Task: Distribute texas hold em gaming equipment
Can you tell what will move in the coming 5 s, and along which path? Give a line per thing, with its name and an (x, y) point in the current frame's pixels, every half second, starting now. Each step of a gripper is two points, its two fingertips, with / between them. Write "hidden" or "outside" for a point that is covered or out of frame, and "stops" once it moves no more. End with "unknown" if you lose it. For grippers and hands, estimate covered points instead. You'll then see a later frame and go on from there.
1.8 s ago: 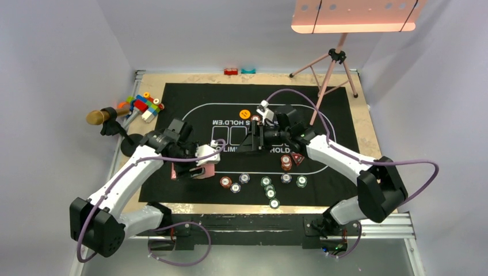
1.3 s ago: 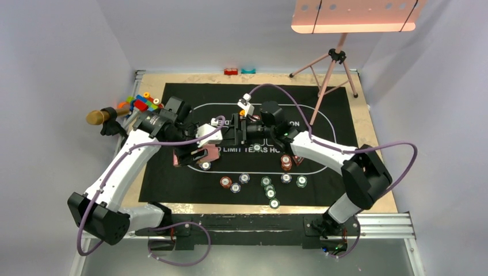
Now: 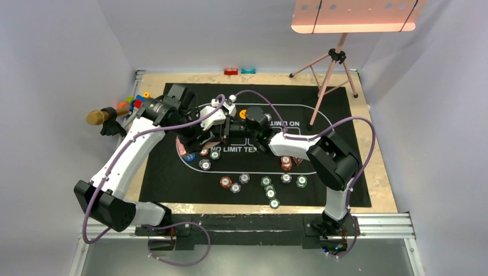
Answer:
left gripper: (211, 133)/(209, 145) (210, 131)/(208, 145) (204, 137)/(203, 150) (203, 140)/(202, 152) (204, 139)/(203, 152) (205, 136)/(204, 149) (205, 134)/(205, 147) (206, 135)/(205, 148) (207, 135)/(206, 149) (206, 137)/(206, 151) (205, 139)/(205, 154)
right gripper: (207, 141)/(207, 131) (209, 142)/(210, 134) (206, 144)/(207, 140) stops

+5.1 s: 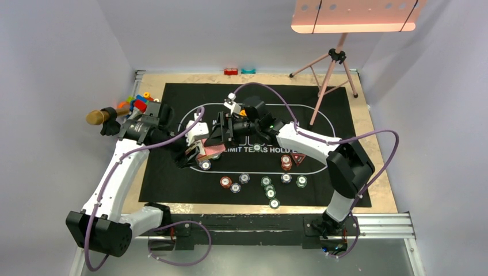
right gripper: (204, 146)/(207, 138) (208, 145)/(210, 140) (213, 144)/(215, 140) (216, 144)/(217, 141) (219, 143)/(220, 141) (223, 142)/(224, 139) (224, 141)/(225, 138) (212, 142)/(214, 138) (209, 146)/(210, 142) stops

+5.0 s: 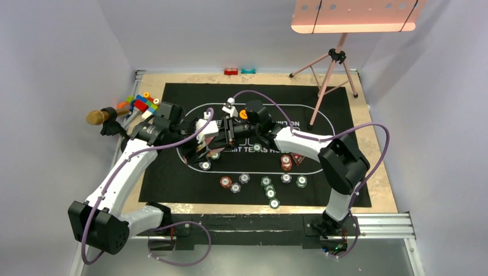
deck of red-backed cards: (216, 143) (216, 148) (215, 150) stops
red-backed playing card: (217, 141) (217, 147) (216, 149) (217, 149) (219, 147) (222, 146) (224, 144) (235, 129) hidden (194, 133) hidden
right gripper: (207, 148)/(209, 143) (207, 149)/(209, 145) (212, 148)/(213, 144) (217, 147)/(218, 144) (222, 145)/(223, 142) (228, 142)/(229, 140) (231, 141)/(232, 138) (244, 126)/(244, 124) (224, 127)/(225, 124) (201, 130)/(202, 127) (196, 137)/(195, 133)

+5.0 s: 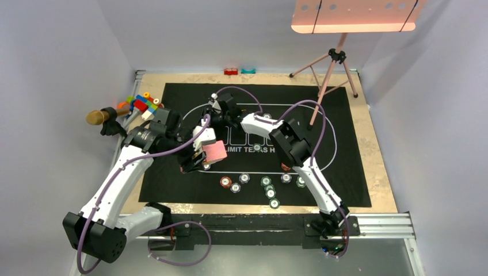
deck of red-backed cards: (214, 152) (214, 152) (215, 150) (216, 147) (217, 144) (218, 143) stops
red-backed playing card: (215, 151) (214, 151) (216, 148) (217, 145) (218, 143) (220, 141) (225, 138) (234, 127) (246, 112) (257, 97) (260, 100)
left gripper: (208, 144)/(207, 160) (207, 144)/(207, 160) (209, 142)/(209, 157) (211, 139)/(210, 155) (211, 136)/(210, 152) stops
right gripper: (195, 137)/(194, 133) (209, 115)/(213, 106) (215, 127)/(217, 117) (217, 136)/(219, 127) (214, 142)/(215, 135) (217, 144)/(218, 139) (224, 140)/(224, 137) (233, 129)/(234, 127) (245, 114)/(246, 112) (257, 99)/(258, 96) (261, 98)/(261, 96)

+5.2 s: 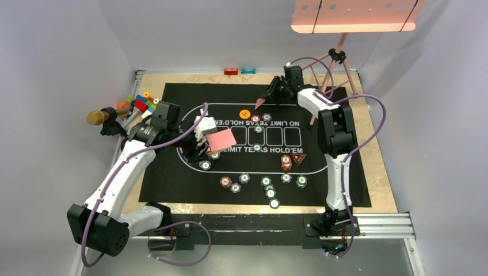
red-backed playing card: (221, 140) (220, 141) (220, 141) (220, 141) (221, 141) (227, 139) (237, 134) (249, 132) (270, 152) (277, 156) (272, 156)
right gripper: (262, 98)/(262, 96) (269, 103)/(266, 98) (250, 120)/(249, 113) (222, 139)/(225, 131) (215, 145)/(217, 139) (221, 143)/(222, 140) (234, 136)/(235, 133) (248, 133)/(248, 131) (268, 152)/(269, 149) (275, 156)/(275, 154) (270, 156)/(271, 153)

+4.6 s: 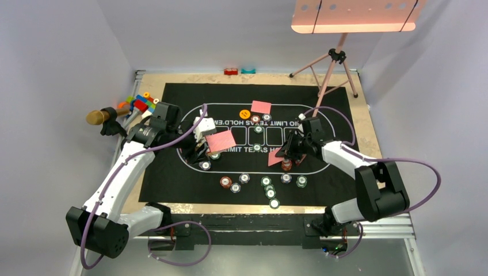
red-backed playing card: (278, 156) (270, 157) (266, 160) stops
red-backed playing card: (221, 141) (221, 141) (221, 141) (221, 141) (221, 141) (221, 140) (222, 137) (227, 133) (232, 129) (237, 124) (229, 110)
right gripper: (275, 156)/(276, 154) (269, 156)/(269, 153) (269, 158)/(265, 154) (249, 153)/(248, 148) (229, 148)/(229, 142) (213, 144)/(215, 138) (218, 143)/(219, 139) (224, 139)/(225, 136) (231, 135)/(231, 132) (236, 129)/(237, 127) (228, 114)/(229, 112)

